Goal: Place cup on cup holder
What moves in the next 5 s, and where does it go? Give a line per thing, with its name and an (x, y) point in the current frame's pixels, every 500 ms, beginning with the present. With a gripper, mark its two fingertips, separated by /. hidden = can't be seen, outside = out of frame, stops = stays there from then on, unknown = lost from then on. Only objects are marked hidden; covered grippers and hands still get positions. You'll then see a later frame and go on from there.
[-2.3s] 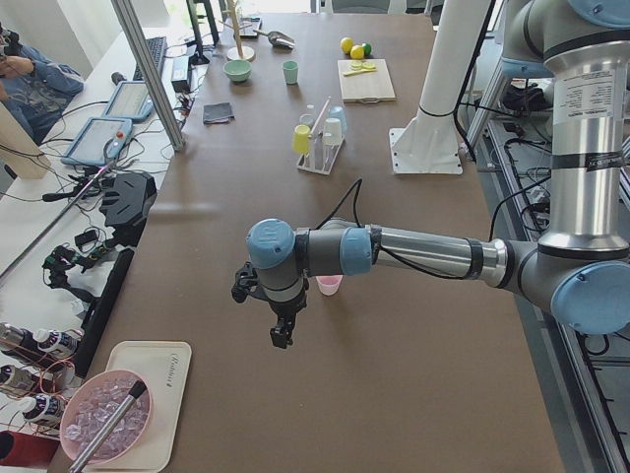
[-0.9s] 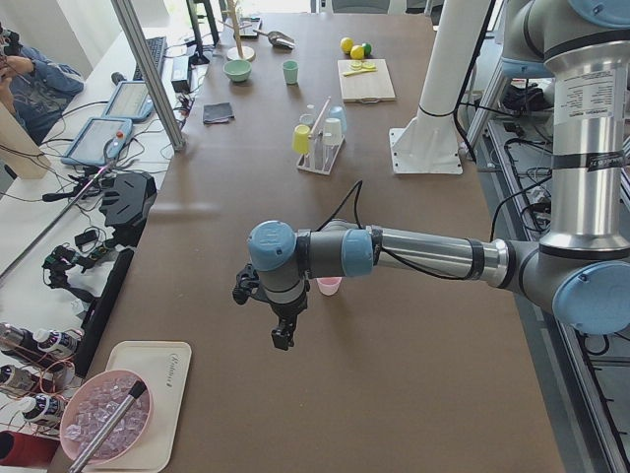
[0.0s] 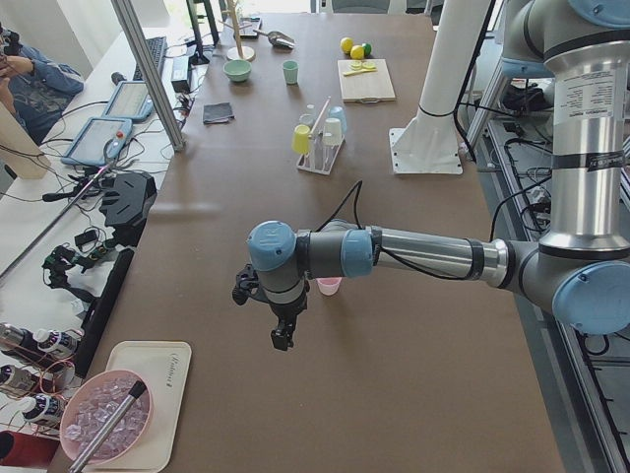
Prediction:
robot's left gripper: (289, 344)/(303, 310) (291, 346)/(304, 311) (290, 345)/(303, 311) (290, 346)/(303, 312) (290, 349)/(302, 315) (285, 350)/(299, 315) (284, 355)/(298, 321) (287, 354)/(300, 321) (290, 335)/(303, 303) (286, 307)/(305, 285) (291, 294)/(311, 274)
robot's right gripper: (322, 7)/outside (322, 7)/outside (322, 7)/outside (322, 7)/outside (322, 7)/outside (323, 8)/outside (323, 8)/outside (323, 8)/outside (318, 9)/outside (306, 13)/(305, 4) (296, 26)/(295, 17)

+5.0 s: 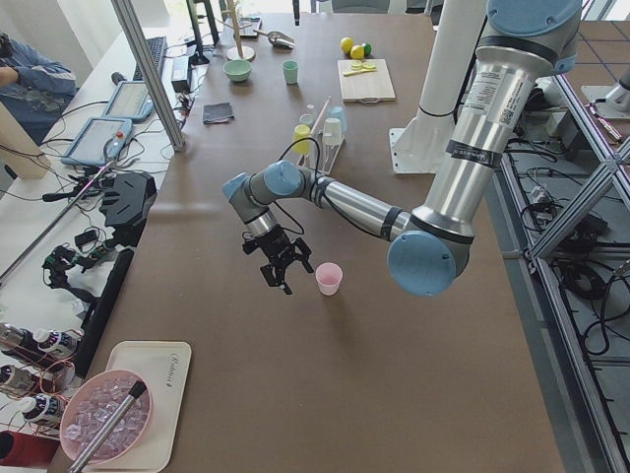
pink cup: (329, 279) (329, 279) (329, 279) (329, 279) (329, 279) (329, 279) (329, 279) (329, 279) (330, 279) (335, 283) (337, 257)
robot's left gripper: (291, 294)/(311, 274) (287, 282)/(307, 263) (296, 277)/(312, 256) (305, 272)/(319, 251) (309, 277)/(325, 256) (317, 280)/(334, 261) (318, 286)/(337, 268) (319, 289)/(339, 272) (322, 291)/(340, 276) (326, 293)/(341, 280) (334, 274)/(350, 261)
robot's right gripper: (296, 27)/(295, 18) (297, 36)/(293, 28) (294, 50)/(290, 42) (276, 65)/(273, 57) (271, 71)/(265, 64) (268, 78)/(259, 71) (278, 81)/(268, 74) (286, 77)/(274, 71) (292, 81)/(279, 75) (293, 79)/(280, 74) (297, 78)/(283, 73)

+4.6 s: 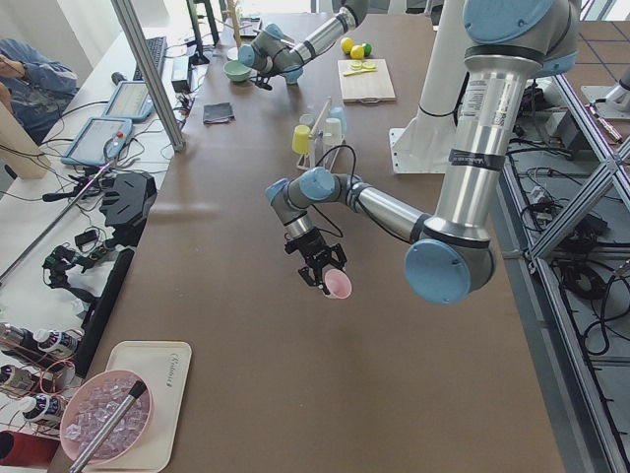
pink cup: (337, 284) (337, 250) (335, 216) (332, 180) (330, 145) (332, 135) (335, 127) (336, 120) (332, 122) (329, 123) (328, 129)
green cup: (290, 72) hidden hidden hidden hidden hidden hidden (277, 48) (284, 51) (290, 55) (294, 60)
robot's left gripper: (329, 294)/(345, 281) (332, 265)/(348, 252) (319, 213)/(336, 203) (307, 174)/(325, 167) (321, 154)/(336, 146) (333, 144)/(347, 135) (335, 131)/(349, 123) (327, 130)/(340, 123) (321, 129)/(333, 122) (320, 130)/(333, 122) (321, 134)/(333, 126)
robot's right gripper: (294, 78)/(280, 73) (298, 78)/(284, 74) (299, 79)/(286, 75) (294, 70)/(284, 67) (289, 51)/(279, 49) (284, 41)/(273, 40) (283, 47)/(273, 44) (281, 56)/(271, 53) (282, 57)/(271, 54) (291, 62)/(280, 60) (301, 66)/(287, 66)

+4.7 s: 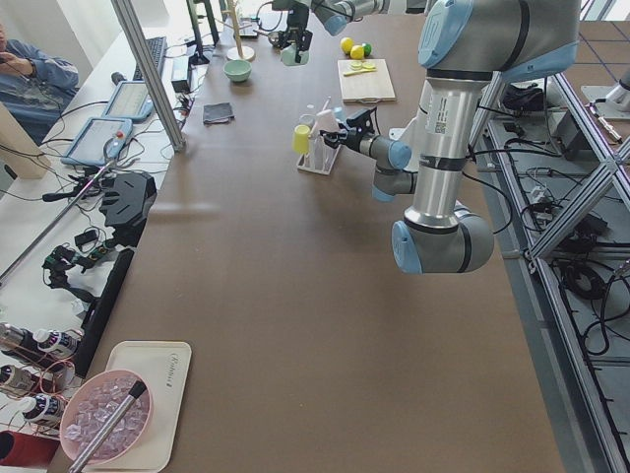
pink cup: (327, 123) (329, 134) (331, 144) stops
green cup: (293, 56) (295, 64) (296, 73) (298, 82) (300, 91) (302, 100) (304, 100) (305, 101) (308, 105) (311, 114) (311, 114)
robot's left gripper: (321, 132)/(333, 125) (321, 135)/(333, 127) (320, 141)/(336, 130) (317, 141)/(333, 130) (311, 165)/(329, 152) (287, 229)/(302, 209) (283, 297)/(286, 268) (292, 324)/(287, 288) (300, 355)/(298, 316) (303, 367)/(307, 328) (311, 377)/(314, 338)
robot's right gripper: (295, 64)/(283, 63) (302, 67)/(287, 66) (299, 78)/(284, 76) (304, 91)/(290, 89) (303, 98)/(289, 95) (303, 104)/(289, 101) (304, 106)/(290, 103) (306, 105)/(292, 103) (310, 103)/(293, 101) (310, 96)/(290, 95) (286, 77)/(268, 74)

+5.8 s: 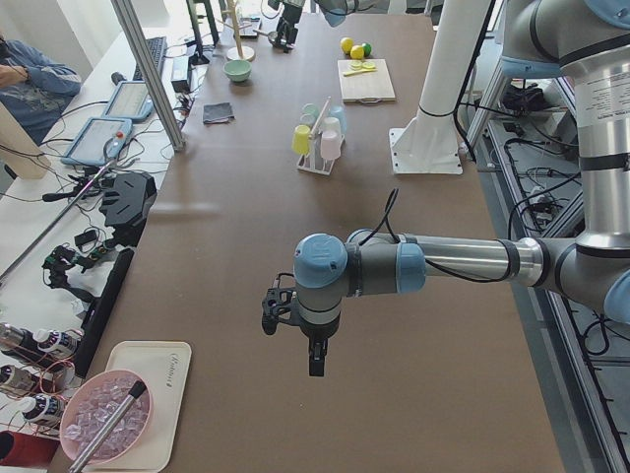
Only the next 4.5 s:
robot's right gripper: (283, 53)/(276, 46) (291, 36)/(292, 28) (307, 25)/(308, 16) (317, 18)/(317, 9) stops

